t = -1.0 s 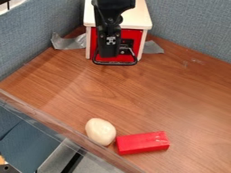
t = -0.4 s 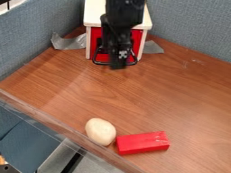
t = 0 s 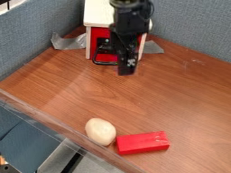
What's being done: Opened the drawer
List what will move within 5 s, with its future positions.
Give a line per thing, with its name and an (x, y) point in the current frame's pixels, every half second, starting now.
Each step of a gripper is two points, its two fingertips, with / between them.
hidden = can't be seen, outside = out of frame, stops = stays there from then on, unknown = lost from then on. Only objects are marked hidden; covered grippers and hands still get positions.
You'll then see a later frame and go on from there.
red drawer with black handle: (116, 35) (116, 35) (116, 35) (116, 35) (116, 35) (116, 35) (116, 35) (116, 36) (116, 36) (117, 39) (118, 43)
black robot gripper: (126, 74)/(118, 55) (132, 76)/(124, 57) (133, 75)/(126, 57) (135, 75)/(127, 58) (136, 76)/(129, 59) (133, 77)/(127, 61) (131, 78)/(126, 64) (128, 78)/(125, 66) (128, 74)/(127, 69) (130, 79)/(128, 74) (130, 85)/(129, 80)

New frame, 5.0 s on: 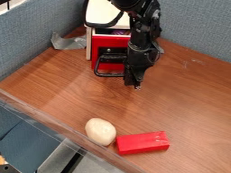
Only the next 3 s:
red drawer with black handle: (118, 43) (118, 48) (118, 52) (118, 57) (118, 59) (117, 61) (117, 62)
black robot gripper: (130, 85)/(129, 80) (131, 91)/(129, 85) (131, 97)/(130, 91) (132, 102)/(131, 96) (132, 106)/(130, 100) (132, 109)/(130, 102) (131, 111)/(130, 104)

